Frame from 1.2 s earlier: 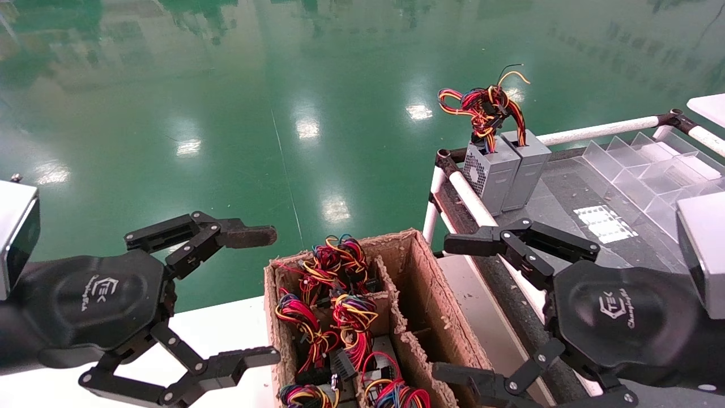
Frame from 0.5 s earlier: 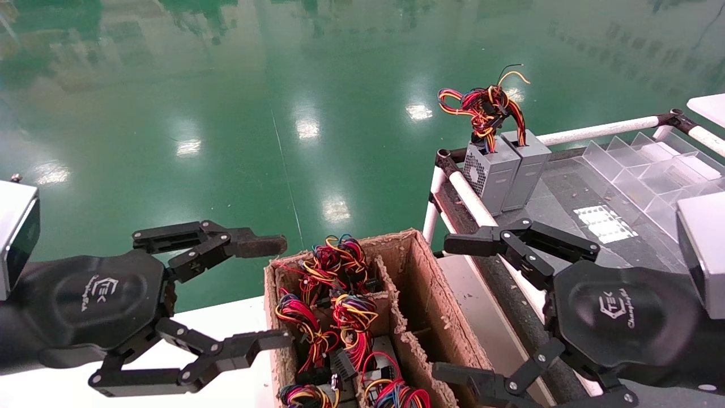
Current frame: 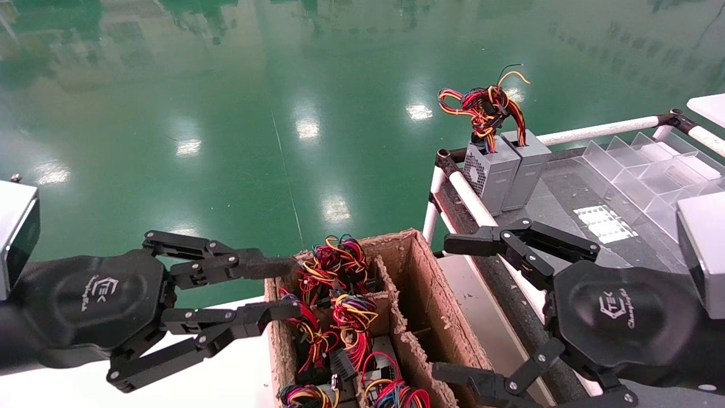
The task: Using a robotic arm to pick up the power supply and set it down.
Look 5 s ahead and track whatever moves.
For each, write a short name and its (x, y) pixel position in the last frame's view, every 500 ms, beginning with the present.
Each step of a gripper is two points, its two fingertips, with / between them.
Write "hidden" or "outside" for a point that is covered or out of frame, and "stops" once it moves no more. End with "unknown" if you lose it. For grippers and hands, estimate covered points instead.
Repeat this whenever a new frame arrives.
grey power supply with coloured cables: (400, 400) (400, 400) (400, 400) (400, 400) (400, 400) (400, 400) (400, 400) (398, 398) (395, 396) (419, 361) (457, 301)
robot's left gripper: (282, 272)/(281, 224) (285, 254)/(285, 240) (286, 251)/(285, 243) (284, 265)/(283, 230) (273, 293)/(273, 209) (262, 308)/(264, 199) stops
robot's right gripper: (440, 374)/(444, 274) (440, 374)/(444, 274) (440, 374)/(444, 274) (430, 381)/(437, 293) outside/(431, 365) outside/(419, 383) outside/(415, 396) outside/(411, 407) (405, 395)/(405, 389) (424, 310)/(425, 305) (477, 167)/(479, 163)

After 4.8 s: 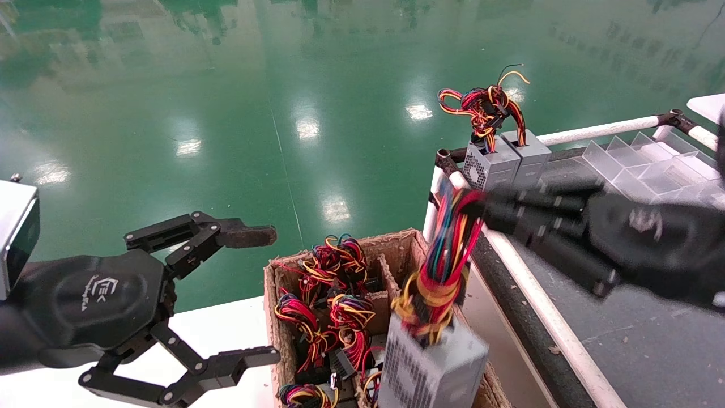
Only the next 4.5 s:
grey power supply with coloured cables: (434, 340) (491, 244) (544, 166) (582, 162) (576, 154) (559, 144) (545, 138) (545, 146) stops
robot's right gripper: (454, 224)/(455, 220) (517, 100)/(519, 98) (585, 69)/(588, 68) (632, 65)/(635, 64) (646, 59)/(649, 58) (597, 59)/(600, 58) (562, 63)/(565, 62) (561, 75)/(566, 73) (566, 64)/(584, 58) (547, 61)/(581, 46)

